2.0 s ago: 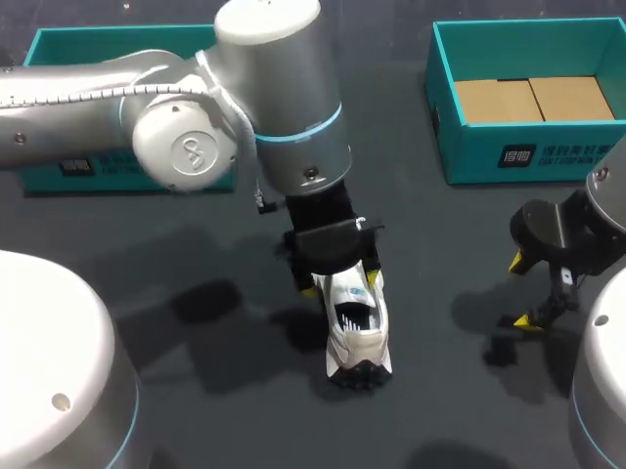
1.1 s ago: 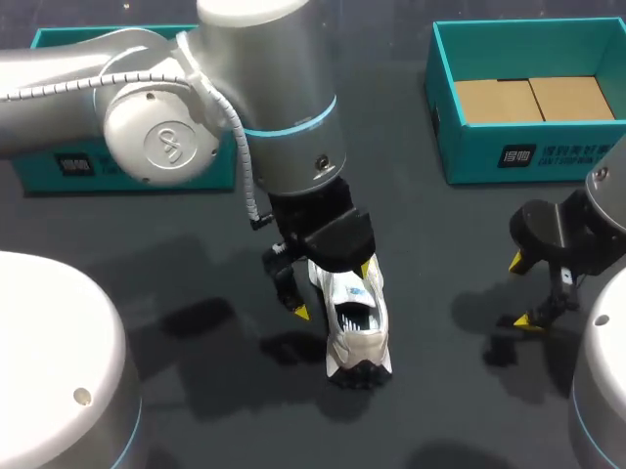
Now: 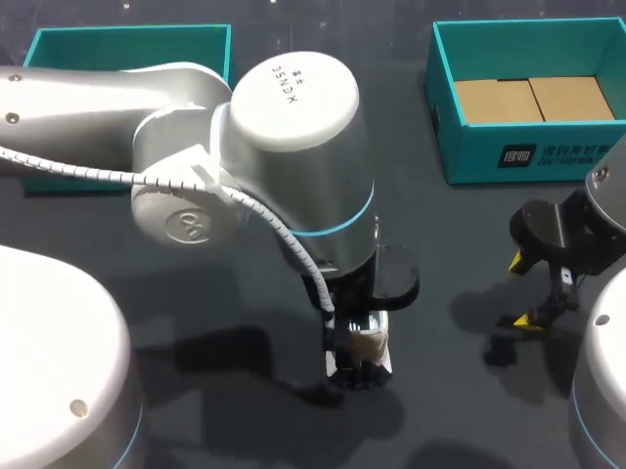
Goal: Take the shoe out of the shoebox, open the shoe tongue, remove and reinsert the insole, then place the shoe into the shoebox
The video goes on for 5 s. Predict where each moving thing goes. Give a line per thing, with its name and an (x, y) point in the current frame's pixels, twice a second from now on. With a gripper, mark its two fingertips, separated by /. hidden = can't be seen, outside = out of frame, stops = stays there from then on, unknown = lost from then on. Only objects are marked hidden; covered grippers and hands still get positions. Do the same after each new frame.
beige sneaker: (352, 313) (352, 313) (352, 313) (352, 313) (352, 313) (352, 313) (350, 300) (337, 257) (318, 193) (290, 139) (260, 89)
robot's left gripper: (357, 306)/(354, 364) (357, 314)/(363, 369) (362, 325)/(374, 380) (365, 342)/(374, 378) (366, 347)/(373, 379) (362, 354)/(367, 380) (362, 366)/(363, 376) (354, 330)/(355, 339) (326, 248)/(327, 257) (319, 236)/(320, 245) (273, 138)/(274, 146)

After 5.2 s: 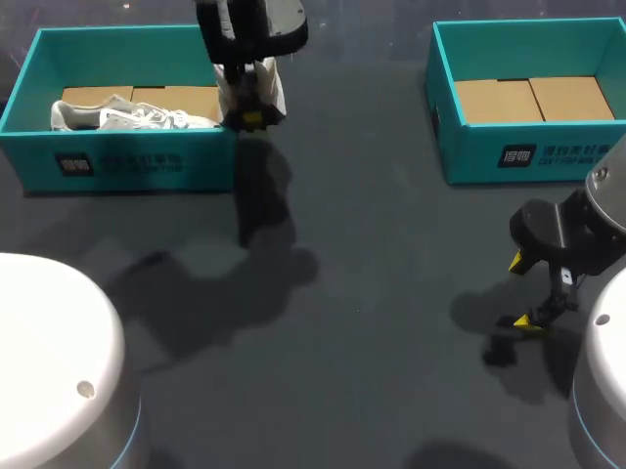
beige sneaker: (248, 68) (235, 64) (184, 21) (125, 6) (84, 0) (80, 0) (86, 0) (94, 0) (104, 0) (112, 1) (118, 5)
robot's left gripper: (253, 111)/(254, 119) (242, 109)/(243, 117) (194, 55)/(196, 62) (122, 28)/(123, 34) (73, 11)/(73, 17) (52, 2)/(50, 8) outside/(41, 4) outside/(24, 3) outside outside (26, 4)/(16, 3)

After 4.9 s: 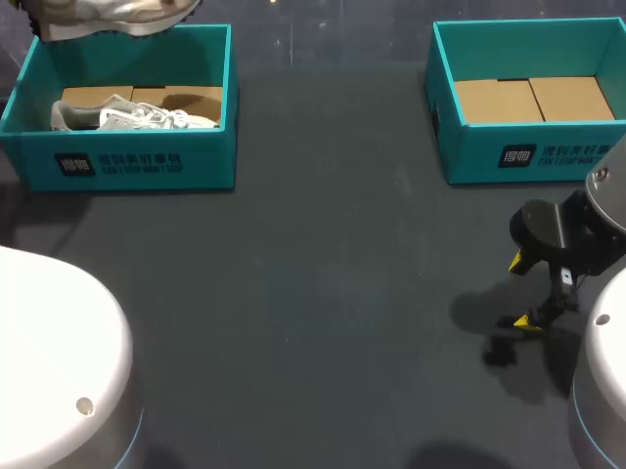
beige sneaker: (117, 3) (120, 16) (123, 33) (127, 48) (132, 60) (139, 70) (144, 79) (145, 84) stops
robot's left gripper: (26, 4)/(16, 3) (30, 22)/(21, 21) (36, 25)/(26, 24) (41, 43)/(32, 42) (52, 55)/(43, 53) (63, 65)/(55, 63) (70, 76)/(61, 74) (72, 83)/(63, 81) (75, 83)/(66, 82) (78, 86)/(66, 84) (82, 70)/(57, 67)

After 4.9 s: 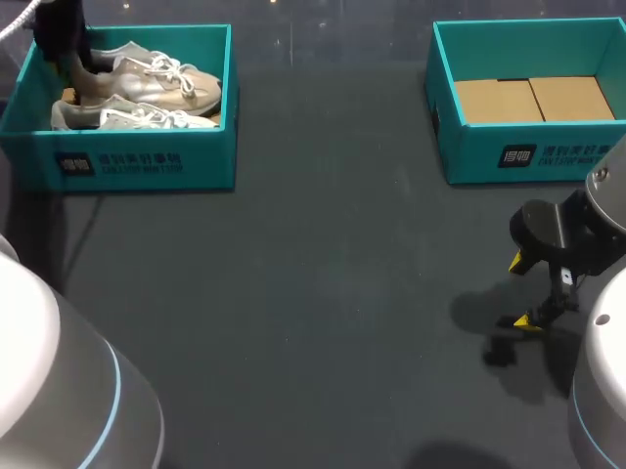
robot's left gripper: (79, 74)/(59, 71) (86, 62)/(47, 57) (81, 50)/(35, 47) (63, 52)/(13, 49) (58, 57)/(7, 53) (63, 86)/(12, 82) (62, 90)/(11, 86) (66, 98)/(15, 95) (67, 104)/(20, 102) (74, 113)/(33, 109) (75, 118)/(37, 114)

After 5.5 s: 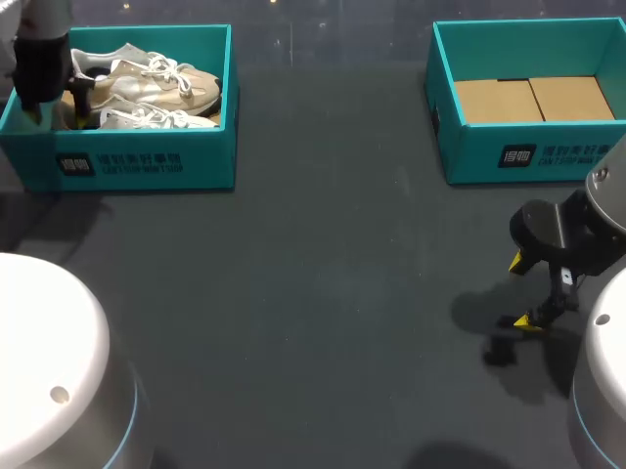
white sneaker with black logo: (133, 128) (133, 128) (133, 128) (132, 128) (130, 127) (124, 119) (115, 102) (111, 87) (114, 53) (115, 35) (115, 24)
robot's left gripper: (77, 127)/(40, 122) (77, 135)/(41, 130) (73, 137)/(43, 132) (66, 138)/(42, 135) (56, 137)/(48, 136) (50, 130)/(43, 129) (41, 112)/(33, 112) (29, 90)/(21, 90) (28, 56)/(22, 56) (26, 34)/(20, 33) (29, 38)/(23, 38)

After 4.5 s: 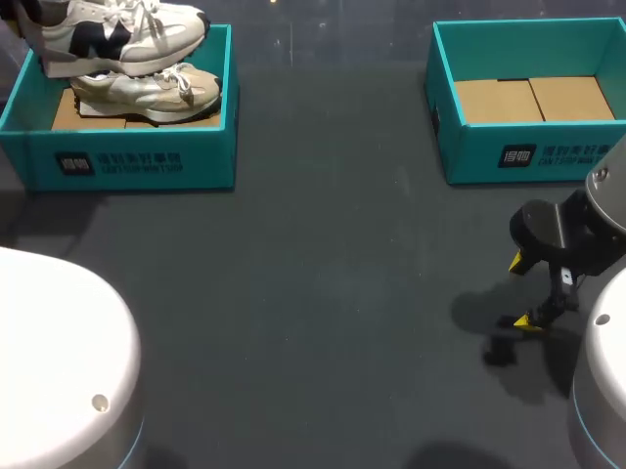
white sneaker with black logo: (115, 35) (115, 24) (115, 14) (132, 52) (137, 66) (151, 98) (175, 137) (227, 199) (251, 218) (280, 242) (313, 258)
robot's left gripper: (26, 34)/(20, 33) (29, 38)/(23, 38) (16, 14)/(9, 14) (30, 47)/(23, 46) (33, 64)/(25, 64) (51, 117)/(42, 116) (49, 137)/(41, 137) (111, 191)/(103, 190) (139, 212)/(131, 211) (165, 233)/(157, 232) (215, 251)/(208, 250)

